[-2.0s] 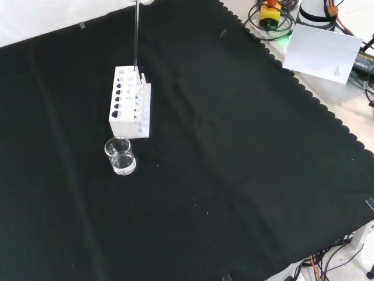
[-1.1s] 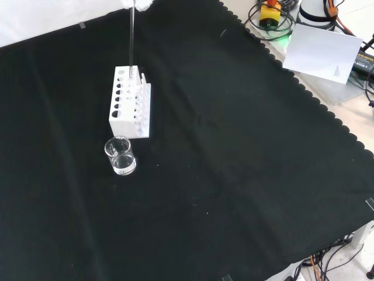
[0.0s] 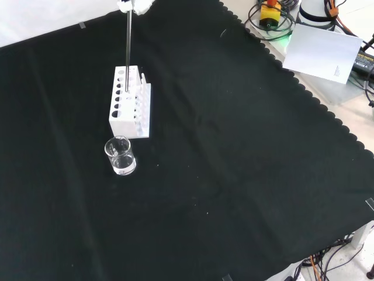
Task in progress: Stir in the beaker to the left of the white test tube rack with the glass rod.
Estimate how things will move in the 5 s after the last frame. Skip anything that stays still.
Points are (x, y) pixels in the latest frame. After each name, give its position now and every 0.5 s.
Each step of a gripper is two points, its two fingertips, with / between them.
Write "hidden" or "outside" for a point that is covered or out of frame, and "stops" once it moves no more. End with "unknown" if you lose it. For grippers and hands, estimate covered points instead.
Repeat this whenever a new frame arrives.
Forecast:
glass rod: (129, 43) (130, 51) (130, 60) (125, 71) (120, 81) (117, 90) (114, 98) (113, 106) (115, 111) (118, 117) (116, 119)
robot gripper: (126, 8)/(134, 9) (127, 17)/(135, 17) (126, 26)/(134, 26) (121, 38)/(128, 38) (116, 49)/(123, 48) (112, 59)/(119, 58) (108, 69)/(115, 67) (107, 78)/(114, 76) (109, 85)/(116, 82) (111, 92)/(118, 89) (109, 94)/(116, 91)

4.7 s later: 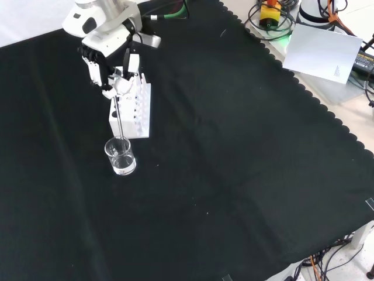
glass rod: (119, 119) (115, 119) (111, 118) (110, 117) (111, 119) (109, 128) (110, 119) (116, 118) (117, 130) (117, 123) (117, 116)
robot gripper: (112, 94)/(119, 91) (108, 94)/(115, 91) (104, 94)/(111, 91) (103, 92)/(110, 89) (104, 95)/(111, 92) (100, 105)/(107, 102) (102, 95)/(109, 92) (110, 95)/(117, 92) (110, 106)/(118, 103) (111, 99)/(118, 96) (111, 91)/(118, 89)

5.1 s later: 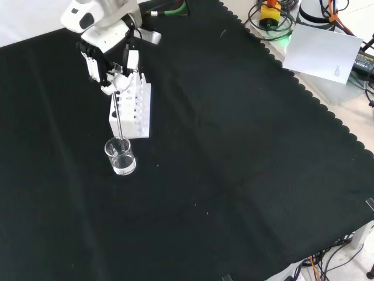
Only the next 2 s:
glass rod: (117, 114) (113, 122) (112, 123) (118, 114) (123, 110)
robot gripper: (111, 90)/(118, 87) (106, 98)/(113, 95) (105, 98)/(112, 96) (112, 90)/(119, 88) (117, 85)/(124, 84)

